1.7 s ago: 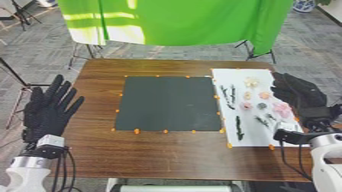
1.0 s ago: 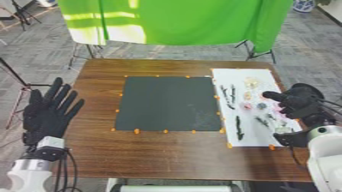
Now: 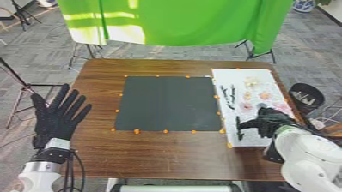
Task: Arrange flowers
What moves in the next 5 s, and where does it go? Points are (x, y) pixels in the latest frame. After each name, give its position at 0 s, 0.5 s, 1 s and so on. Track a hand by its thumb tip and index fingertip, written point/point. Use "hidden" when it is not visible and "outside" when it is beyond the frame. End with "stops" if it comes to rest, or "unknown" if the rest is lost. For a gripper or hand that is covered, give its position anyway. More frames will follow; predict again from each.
single green sprig: (239, 128) (241, 128) (242, 128) (239, 127) (219, 123) (199, 120) (169, 117) (148, 116) (139, 118) stops
left robot hand: (35, 95)/(66, 85) (43, 96)/(71, 86) (50, 97)/(75, 87) (55, 98)/(77, 88) (49, 99)/(72, 89) (43, 100)/(66, 91) (49, 100)/(72, 92) (61, 102)/(82, 96) stops
right robot hand: (238, 126)/(259, 113) (240, 129)/(254, 115) (242, 131)/(249, 117) (240, 132)/(242, 117) (222, 123)/(226, 113) (204, 114)/(209, 108) (170, 110)/(174, 104) (148, 115)/(150, 108) (137, 120)/(140, 112) (137, 124)/(139, 116) (138, 124)/(139, 116)

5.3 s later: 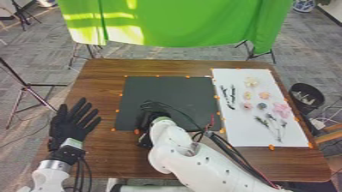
three-branched leafy stem: (271, 125) (271, 125) (271, 125) (271, 125) (271, 125) (271, 125) (272, 124) (271, 117) (249, 96) (211, 101) (182, 107)
left robot hand: (64, 105)/(83, 99) (61, 107)/(81, 100) (56, 109)/(76, 101) (42, 104)/(64, 94) (41, 104)/(63, 93) (43, 103)/(65, 92) (46, 103)/(67, 93) (47, 104)/(69, 94) (48, 106)/(70, 96) (52, 109)/(73, 101) (59, 108)/(78, 102)
right robot hand: (138, 124)/(139, 115) (136, 123)/(143, 111) (154, 99)/(171, 88) (237, 98)/(256, 88) (262, 110)/(281, 113) (267, 123)/(283, 128) (271, 130)/(282, 131) (273, 121)/(282, 123) (249, 100)/(258, 104) (210, 104)/(217, 106) (180, 109)/(185, 110)

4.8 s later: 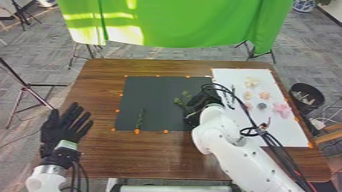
three-branched leafy stem: (188, 104) (173, 111) (167, 114) stops
left robot hand: (55, 110)/(75, 103) (65, 105)/(84, 100) (70, 104)/(88, 99) (70, 104)/(88, 99) (66, 106)/(85, 100) (64, 106)/(83, 100) (64, 106)/(83, 101) (63, 108)/(83, 101) (62, 108)/(82, 101) (59, 109)/(79, 102) (56, 110)/(76, 103)
right robot hand: (187, 106)/(192, 108) (171, 114)/(176, 114) (163, 116)/(169, 116) (162, 116)/(168, 116) (162, 116)/(168, 117) (162, 115)/(168, 116) (160, 116)/(168, 116) (156, 119)/(170, 112) (158, 119)/(176, 102) (181, 110)/(199, 96) (204, 102)/(223, 90)

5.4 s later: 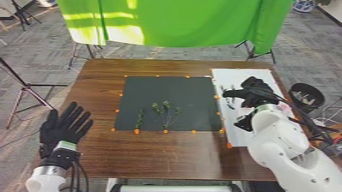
forked dark green sprig: (229, 97) (229, 97) (229, 97) (229, 97) (228, 97) (223, 98) (202, 103) (191, 112) (189, 115) stops
left robot hand: (53, 111)/(74, 103) (54, 112)/(75, 105) (58, 114)/(78, 107) (63, 115)/(82, 109) (66, 116)/(84, 110) (65, 116)/(84, 111) (64, 117)/(83, 111) (64, 113)/(83, 107) (64, 108)/(82, 102) (63, 111)/(81, 105) (63, 112)/(81, 105)
right robot hand: (223, 94)/(242, 85) (230, 98)/(246, 89) (224, 100)/(234, 88) (226, 101)/(230, 88) (225, 100)/(226, 88) (220, 100)/(224, 93) (203, 99)/(208, 97) (189, 114)/(194, 110) (186, 124)/(190, 118) (191, 124)/(194, 117) (188, 124)/(190, 118)

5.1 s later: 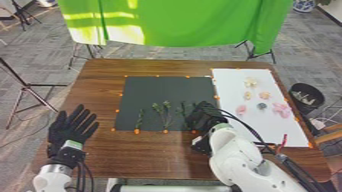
left robot hand: (63, 112)/(81, 106) (63, 113)/(82, 106) (63, 114)/(81, 107) (62, 111)/(81, 104) (61, 110)/(81, 103) (62, 111)/(83, 104) (64, 111)/(84, 104) (66, 112)/(86, 105) (75, 110)/(94, 104) (83, 109)/(101, 103) (84, 109)/(100, 104)
right robot hand: (187, 124)/(189, 118) (188, 125)/(191, 118) (184, 116)/(194, 108) (214, 105)/(224, 92) (240, 110)/(241, 95) (242, 117)/(239, 105) (232, 115)/(230, 108) (186, 104)/(184, 97) (154, 111)/(151, 103) (128, 116)/(126, 107) (129, 116)/(127, 108)

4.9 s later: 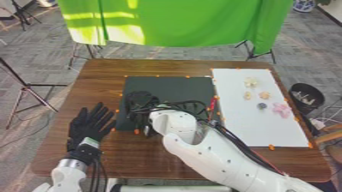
left robot hand: (84, 109)/(100, 103) (83, 109)/(98, 104) (81, 110)/(96, 105) (81, 111)/(96, 105) (82, 111)/(98, 105) (81, 111)/(98, 106) (81, 111)/(98, 106) (78, 110)/(98, 106) (76, 109)/(97, 105) stops
right robot hand: (129, 116)/(127, 108) (128, 116)/(126, 108) (127, 116)/(124, 104) (130, 117)/(127, 105) (134, 114)/(131, 105) (134, 118)/(130, 108) (135, 116)/(127, 98) (134, 118)/(126, 99) (134, 119)/(126, 101) (134, 121)/(128, 103) (135, 122)/(130, 105)

